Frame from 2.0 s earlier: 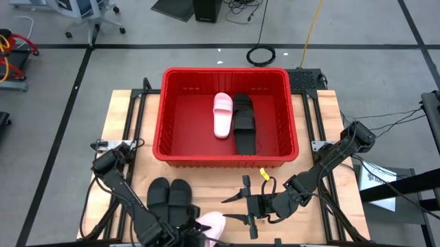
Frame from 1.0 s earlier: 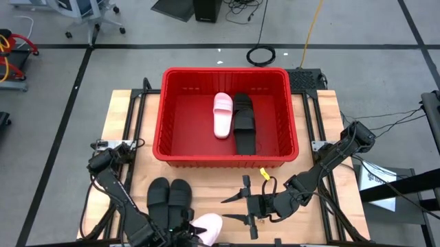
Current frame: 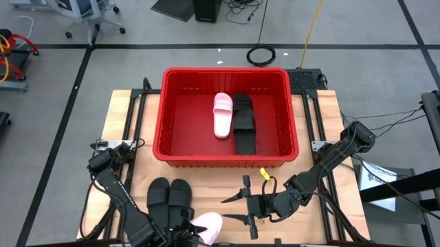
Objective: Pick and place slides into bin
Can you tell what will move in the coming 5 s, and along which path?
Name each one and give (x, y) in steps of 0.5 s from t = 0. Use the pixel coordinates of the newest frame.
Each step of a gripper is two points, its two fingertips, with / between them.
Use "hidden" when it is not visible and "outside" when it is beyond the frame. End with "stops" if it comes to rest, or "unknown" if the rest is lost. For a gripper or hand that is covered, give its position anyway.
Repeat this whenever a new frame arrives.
pink slide sandal: (202, 233) (202, 233) (201, 233) (200, 232) (192, 219) (192, 184) (206, 141) (213, 127) (219, 114) (219, 120) (218, 126)
robot's left gripper: (206, 231)/(206, 231) (205, 231)/(205, 231) (206, 230)/(205, 231) (205, 225)/(204, 227) (201, 206)/(201, 209) (202, 164)/(202, 167) (211, 120)/(212, 122) (219, 94)/(220, 96) (220, 91)/(221, 92) (218, 104)/(219, 106) (215, 112)/(216, 114)
robot's right gripper: (222, 215)/(221, 203) (222, 215)/(221, 203) (222, 215)/(221, 203) (222, 215)/(221, 203) (226, 206)/(226, 194) (233, 171)/(237, 161) (243, 138)/(250, 130) (265, 109)/(272, 101) (267, 98)/(274, 92) (262, 96)/(269, 89) (261, 91)/(267, 84)

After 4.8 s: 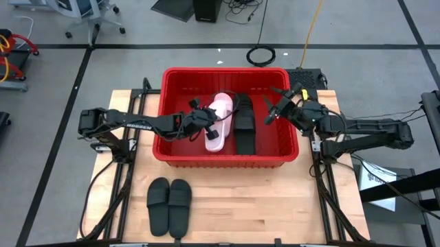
pink slide sandal: (218, 126) (219, 127) (219, 127) (220, 128) (223, 130) (223, 130) stops
robot's left gripper: (216, 110)/(217, 112) (214, 114)/(215, 116) (218, 115)/(218, 117) (220, 115)/(221, 116) (223, 118)/(223, 120) (226, 118)/(226, 119) (225, 122)/(225, 124) (224, 120)/(225, 122) (224, 120)/(226, 125) (225, 123)/(227, 129) (216, 113)/(218, 120)
robot's right gripper: (262, 92)/(268, 86) (255, 93)/(261, 86) (254, 94)/(259, 87) stops

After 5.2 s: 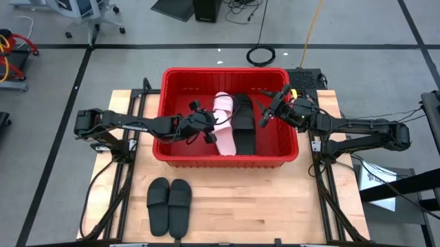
robot's left gripper: (215, 112)/(218, 118) (209, 111)/(212, 118) (200, 117)/(203, 124) (194, 150)/(195, 158) (178, 188)/(177, 197) (176, 212)/(174, 220) (177, 214)/(175, 222) (168, 210)/(168, 218) (158, 211)/(158, 219) outside outside
robot's right gripper: (253, 97)/(258, 90) (253, 98)/(257, 91) (246, 114)/(249, 106) (248, 149)/(246, 140) (252, 175)/(247, 165) (247, 181)/(242, 171) (254, 196)/(248, 186) (254, 197)/(249, 187) (250, 192)/(245, 182) stops

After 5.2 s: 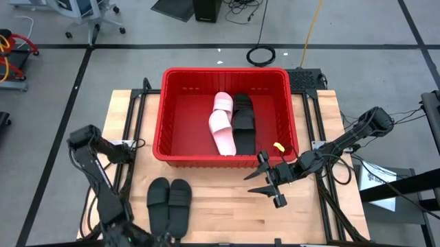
robot's left gripper: outside (182, 239)/outside (169, 222)/(169, 229) (159, 210)/(159, 217) (161, 210)/(161, 216) (157, 198)/(158, 204) (157, 198)/(158, 204) (159, 197)/(161, 204) (157, 189)/(158, 195) stops

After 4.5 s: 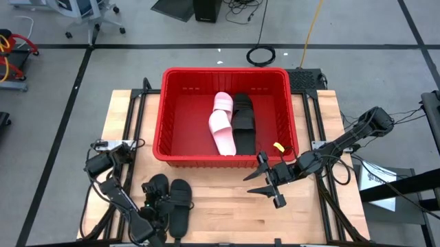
black slide sandal: (157, 203) (157, 202) (156, 202) (154, 207) (161, 196) (170, 171) (181, 123) (194, 110) (199, 109) (201, 110) (202, 111)
robot's left gripper: (159, 189)/(161, 195) (159, 187)/(161, 193) (159, 188)/(159, 189) (154, 192)/(154, 192) (163, 194)/(163, 194) (171, 155)/(171, 155) (177, 104)/(177, 104) (192, 91)/(192, 91) (199, 99)/(199, 99) (203, 97)/(203, 97) (204, 98)/(204, 98)
robot's right gripper: (247, 191)/(244, 181) (247, 191)/(244, 181) (247, 191)/(244, 181) (247, 191)/(244, 181) (248, 191)/(244, 180) (251, 178)/(248, 167) (252, 133)/(255, 124) (255, 111)/(260, 104) (252, 107)/(256, 99) (251, 104)/(255, 97) (249, 108)/(252, 100)

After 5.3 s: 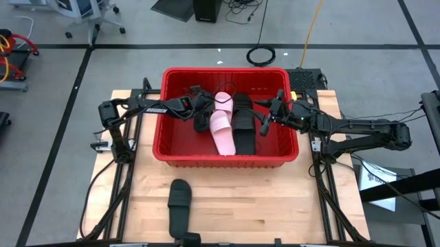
pink slide sandal: (222, 132) (222, 132) (223, 132) (223, 132) (223, 132) (223, 132) (223, 132) (223, 132) (223, 134) (223, 139) (223, 141)
black slide sandal: (203, 112) (203, 112) (203, 113) (203, 113) (205, 114) (205, 114) (205, 114) (205, 114) (204, 116) (202, 121) (201, 123)
robot's left gripper: (205, 100)/(205, 100) (204, 100)/(204, 100) (206, 100)/(206, 100) (205, 102)/(205, 103) (205, 96)/(206, 103) (204, 98)/(205, 106) (204, 101)/(206, 108) (202, 101)/(204, 110) (200, 114)/(203, 124) (199, 135)/(201, 144) (196, 154)/(198, 164)
robot's right gripper: (249, 108)/(252, 101) (249, 108)/(252, 101) (249, 108)/(252, 101) (249, 108)/(252, 101) (249, 108)/(252, 101) (249, 108)/(252, 101) (249, 108)/(252, 101) (248, 110)/(251, 103) (245, 124)/(246, 117) (250, 150)/(248, 141) (252, 160)/(249, 151)

